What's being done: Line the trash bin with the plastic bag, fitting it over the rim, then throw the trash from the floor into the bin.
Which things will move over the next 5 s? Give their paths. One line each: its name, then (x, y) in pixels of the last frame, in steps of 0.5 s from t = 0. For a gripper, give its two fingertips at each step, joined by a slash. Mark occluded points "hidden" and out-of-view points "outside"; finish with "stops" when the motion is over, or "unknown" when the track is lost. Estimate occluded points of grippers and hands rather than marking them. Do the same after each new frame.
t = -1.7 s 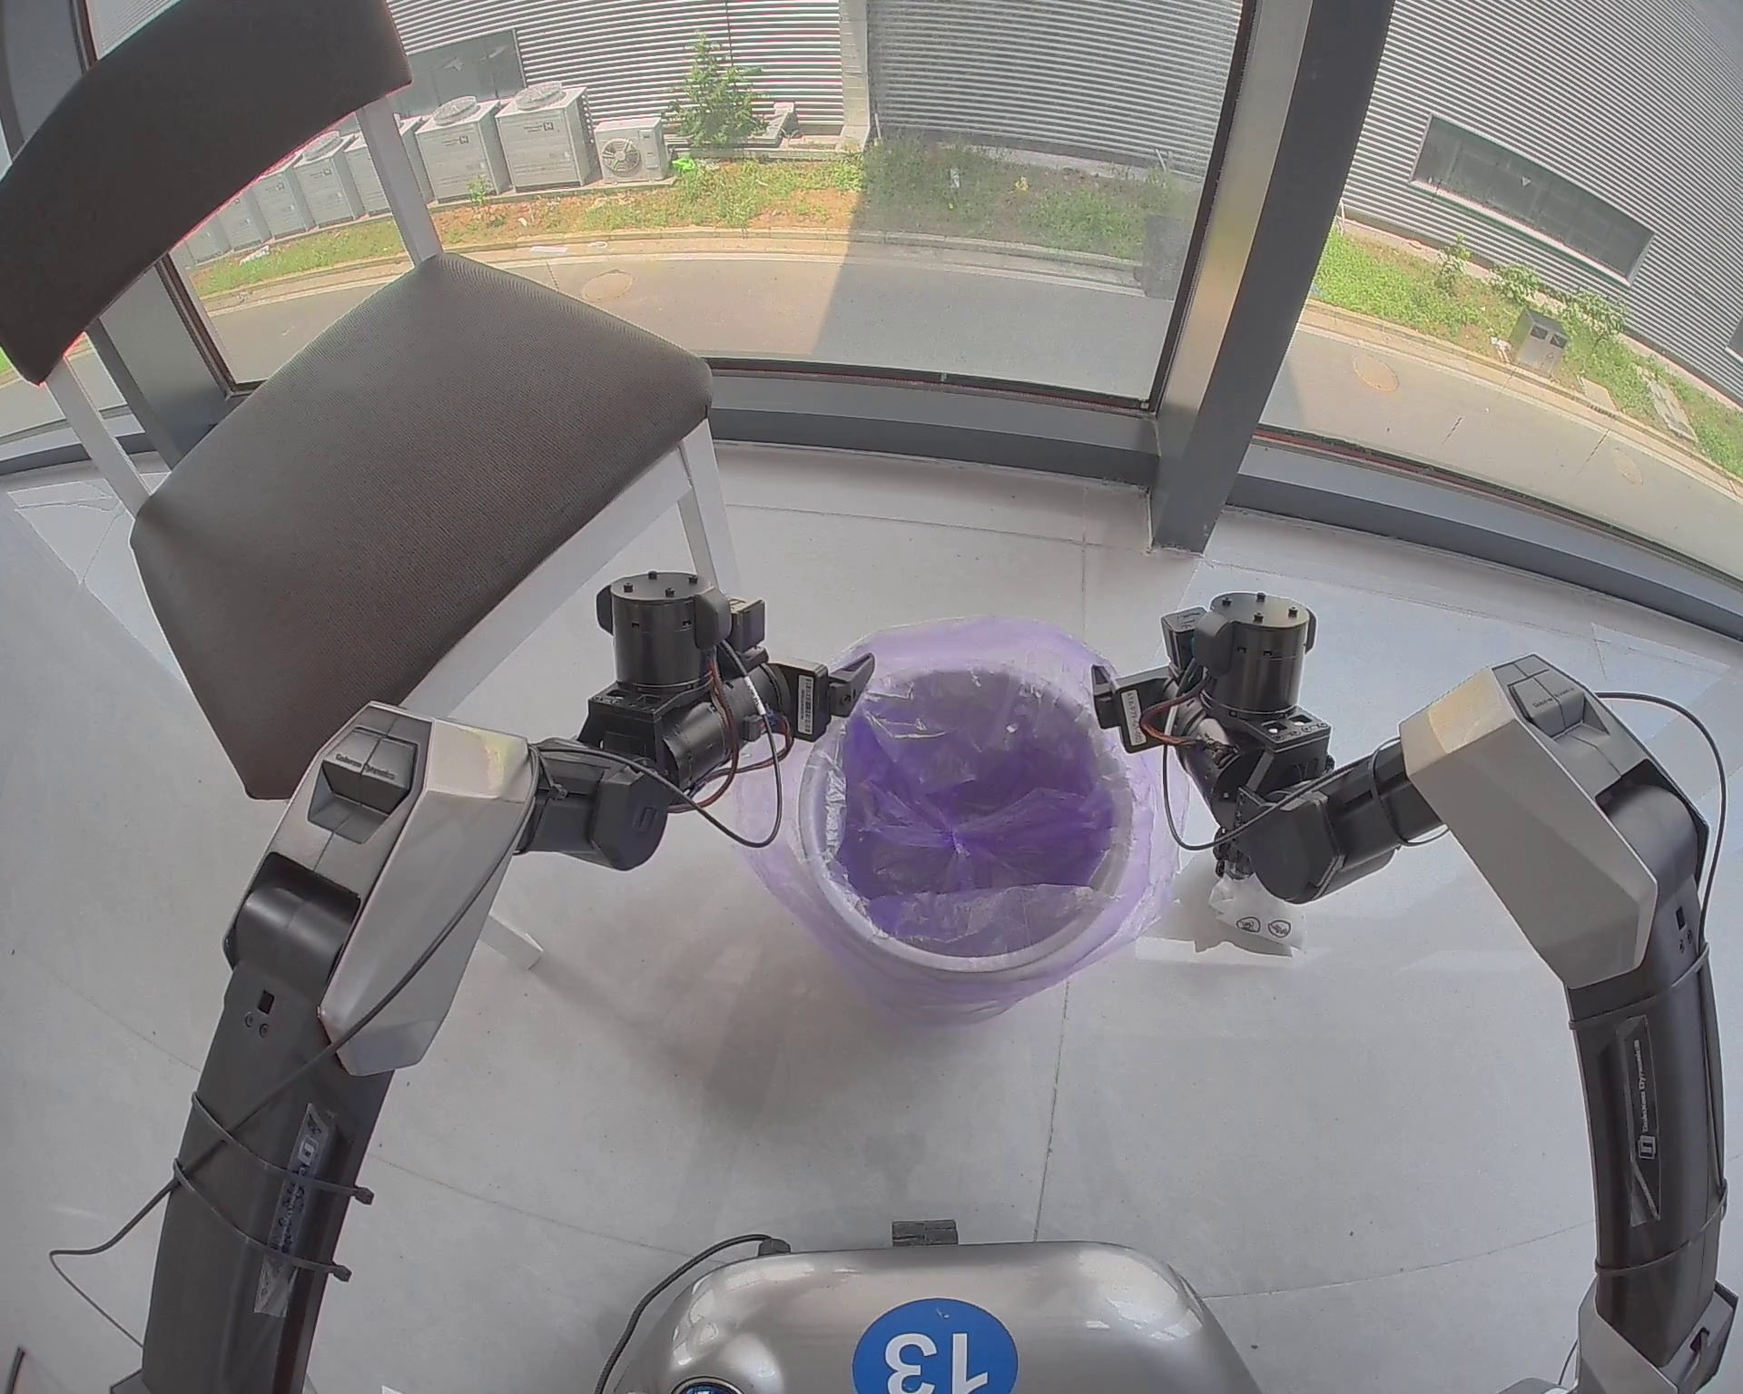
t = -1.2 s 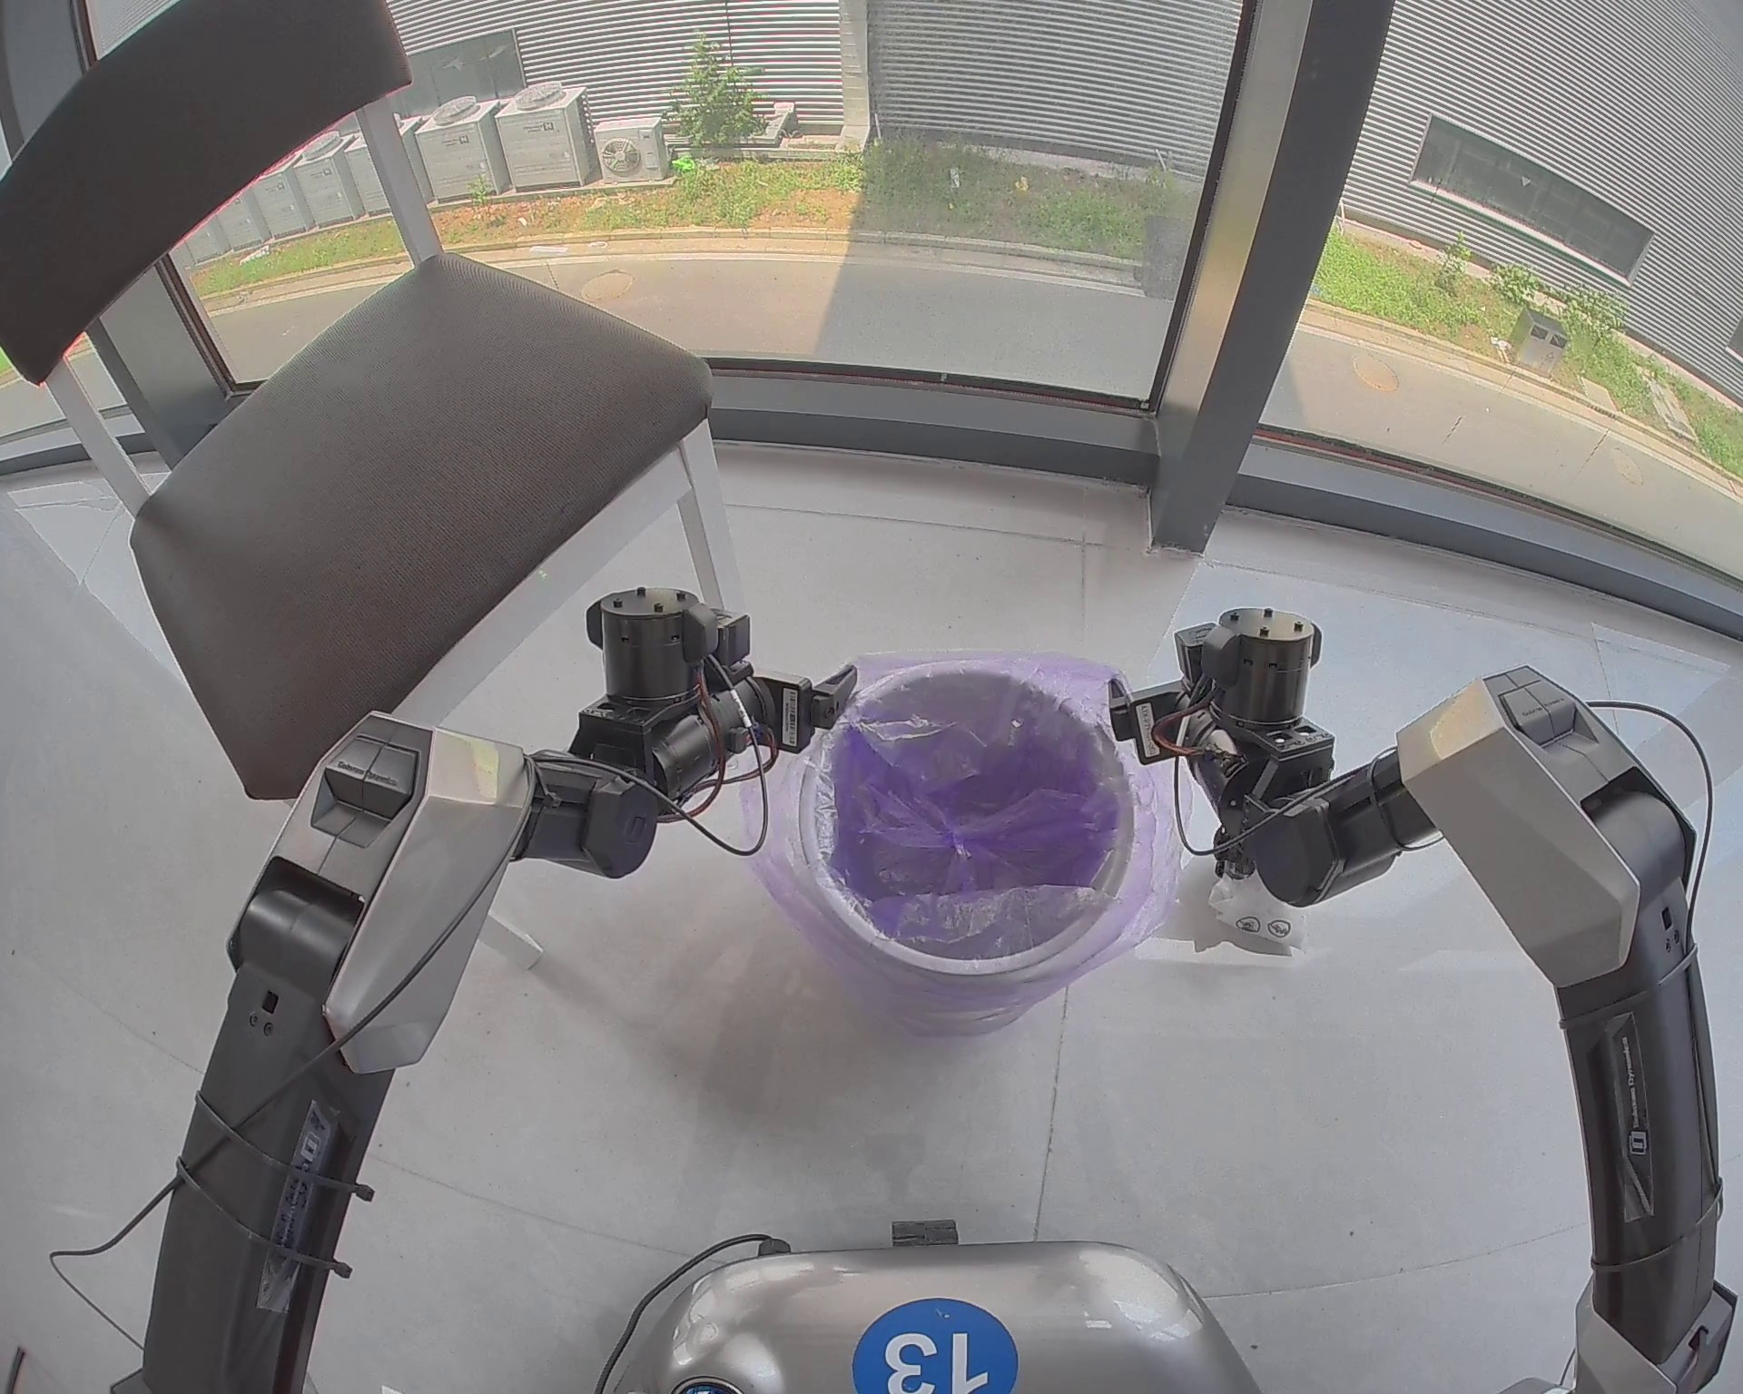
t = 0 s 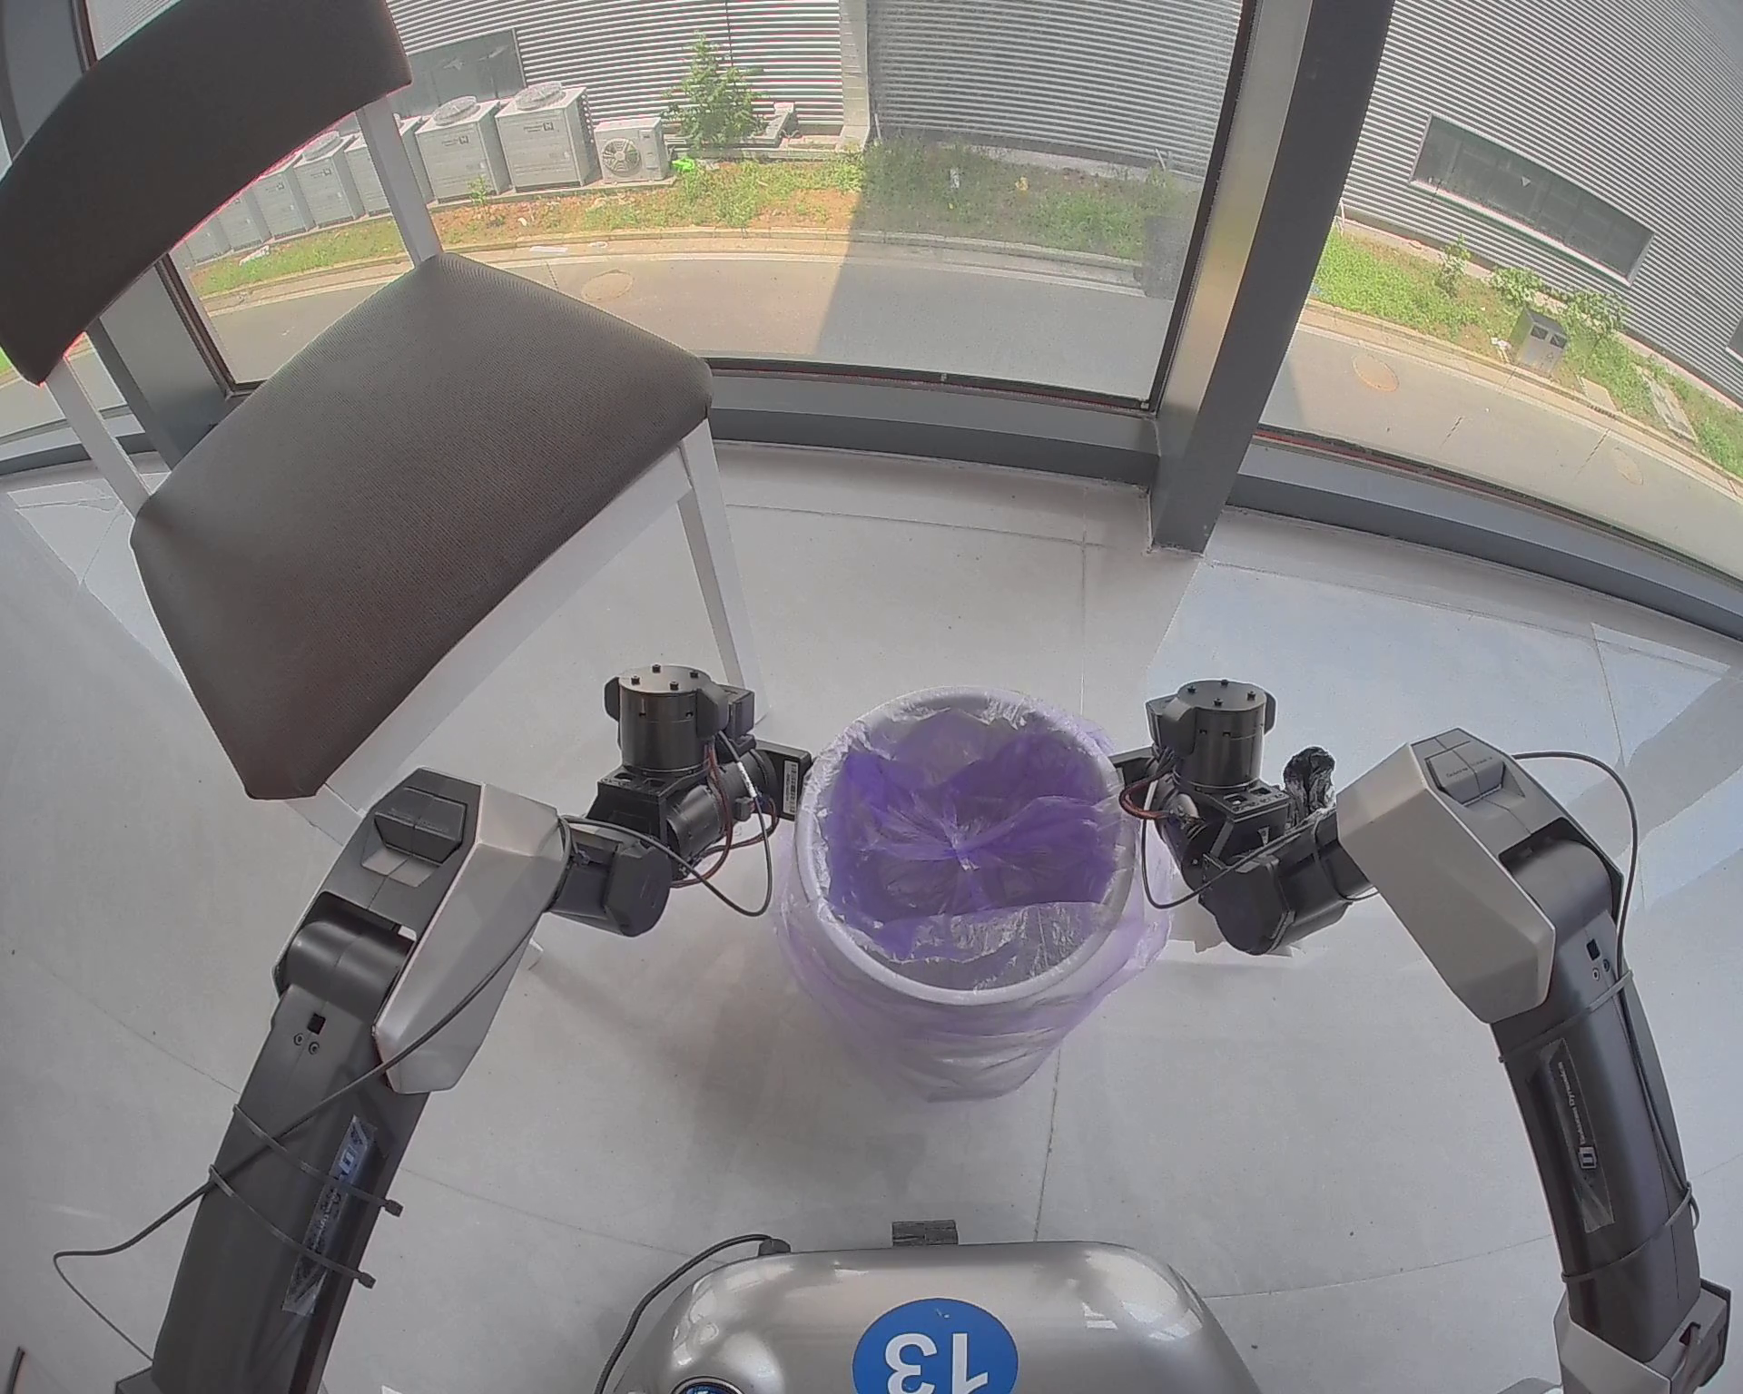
robot's left gripper: (744, 726)/(847, 752) (712, 688)/(819, 708) (675, 719)/(786, 741) (648, 739)/(763, 763) (662, 785)/(774, 817) (689, 800)/(794, 835) (708, 822)/(807, 864) (685, 825)/(785, 864) (681, 821)/(782, 861) (700, 823)/(799, 861) (702, 816)/(799, 851)
robot's right gripper: (1091, 747)/(1198, 723) (1101, 733)/(1209, 712) (1151, 728)/(1263, 715) (1165, 789)/(1275, 789) (1172, 845)/(1281, 836) (1157, 874)/(1262, 863) (1177, 877)/(1280, 868) (1204, 834)/(1311, 828) (1173, 874)/(1282, 861) (1143, 911)/(1246, 896) (1143, 877)/(1242, 867)

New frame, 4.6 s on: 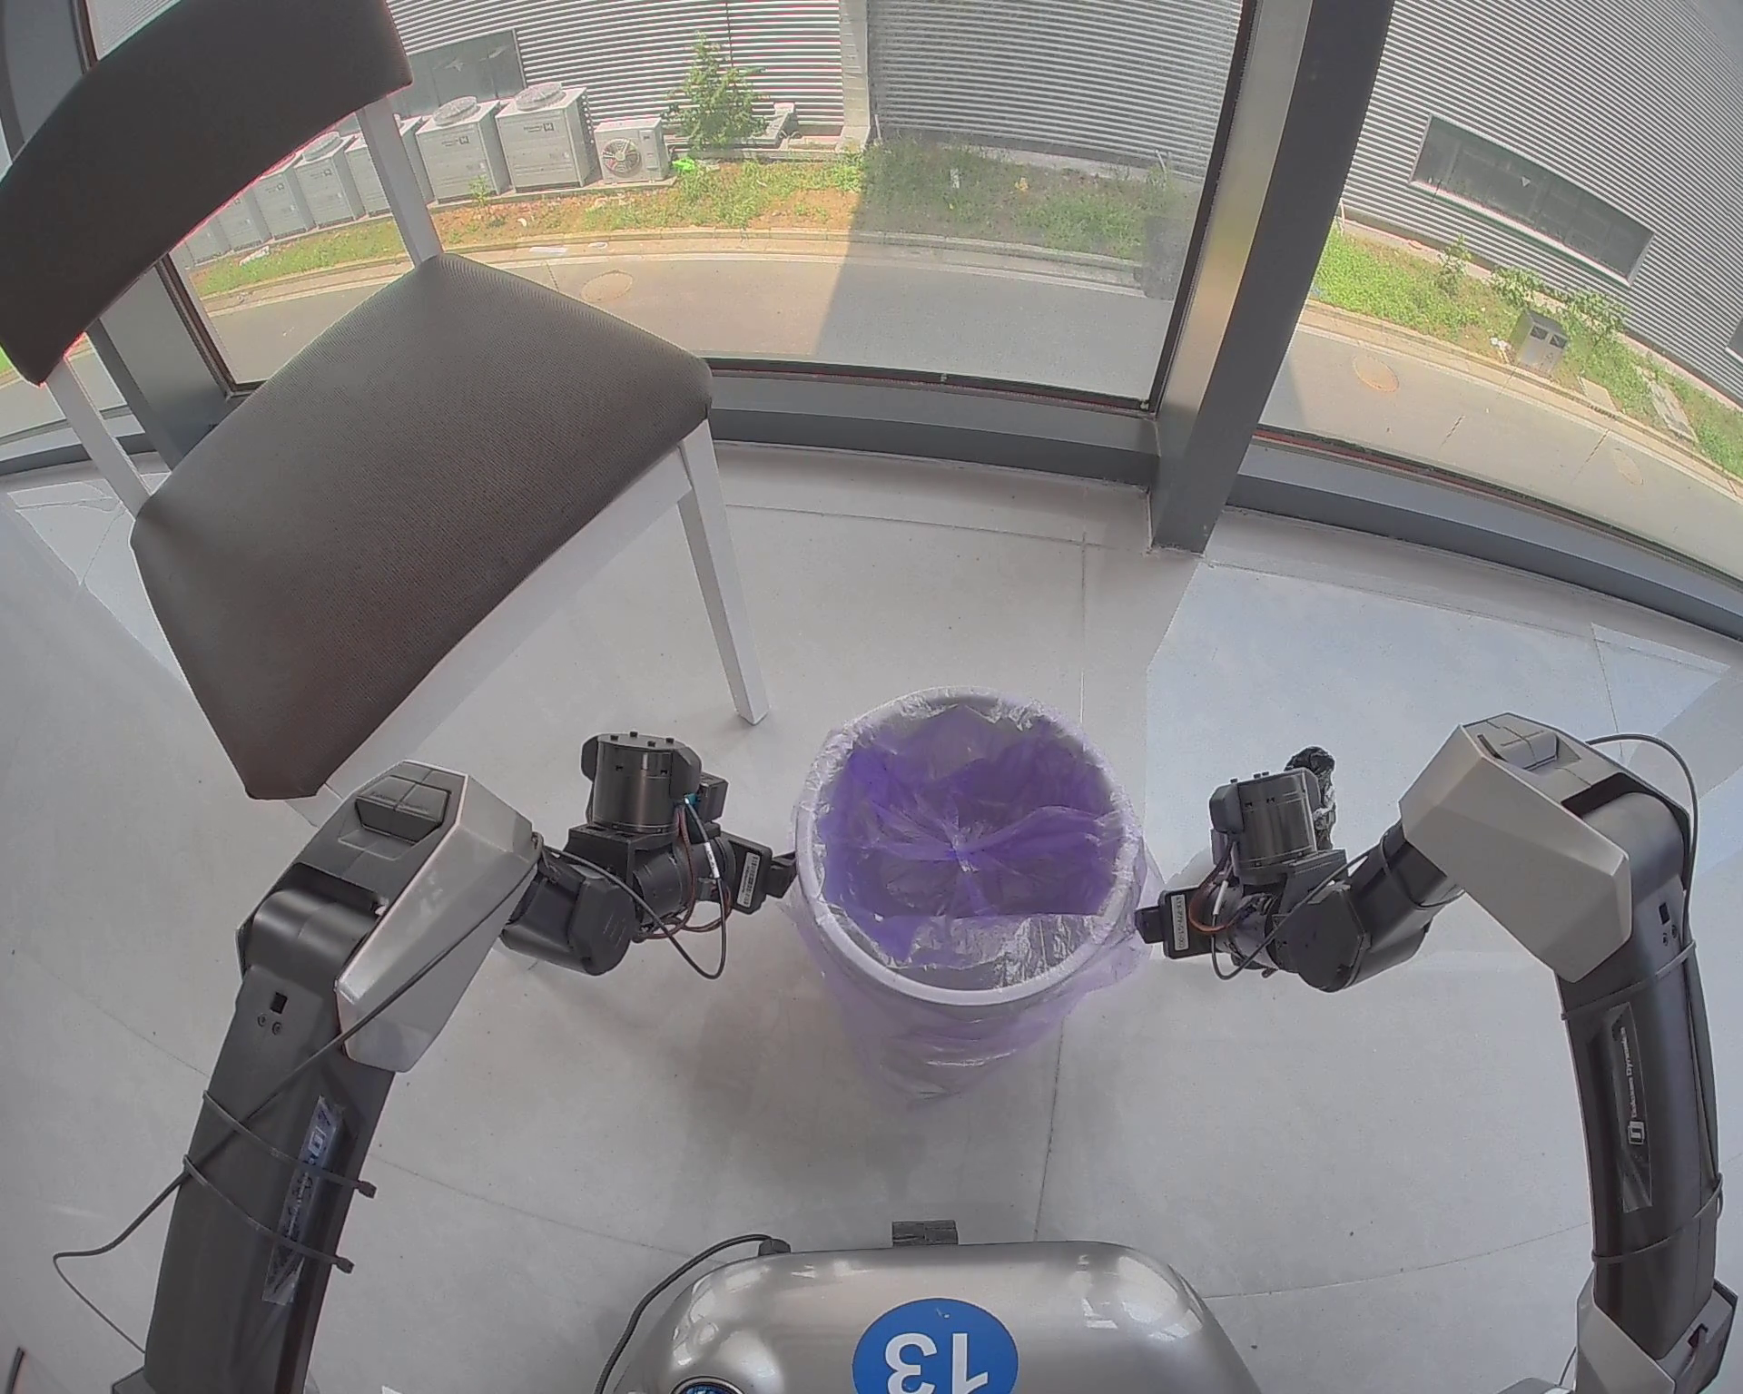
purple plastic bag: (964, 879) (961, 874) (970, 874) (967, 876) (967, 877) (968, 876) (969, 875) (971, 865) (974, 844) (978, 822) (978, 800)
white trash bin: (961, 879) (961, 879) (961, 879) (961, 879) (961, 879) (961, 879) (961, 879) (963, 870) (966, 848) (970, 825) (975, 800)
robot's left gripper: (704, 821)/(802, 859) (692, 820)/(789, 853) (676, 828)/(776, 858) (618, 851)/(729, 883) (522, 724)/(644, 756) (499, 680)/(622, 710) (506, 675)/(630, 705) (521, 682)/(645, 714) stops
robot's right gripper: (1140, 913)/(1243, 898) (1152, 868)/(1251, 860) (1185, 866)/(1286, 857) (1199, 929)/(1313, 906) (1079, 1103)/(1211, 1046) (962, 1083)/(1092, 1039) (865, 1067)/(1001, 1042) (879, 1063)/(954, 1050) (947, 1072)/(953, 1071) (1035, 1023)/(1040, 1022) (1080, 979)/(1085, 979)

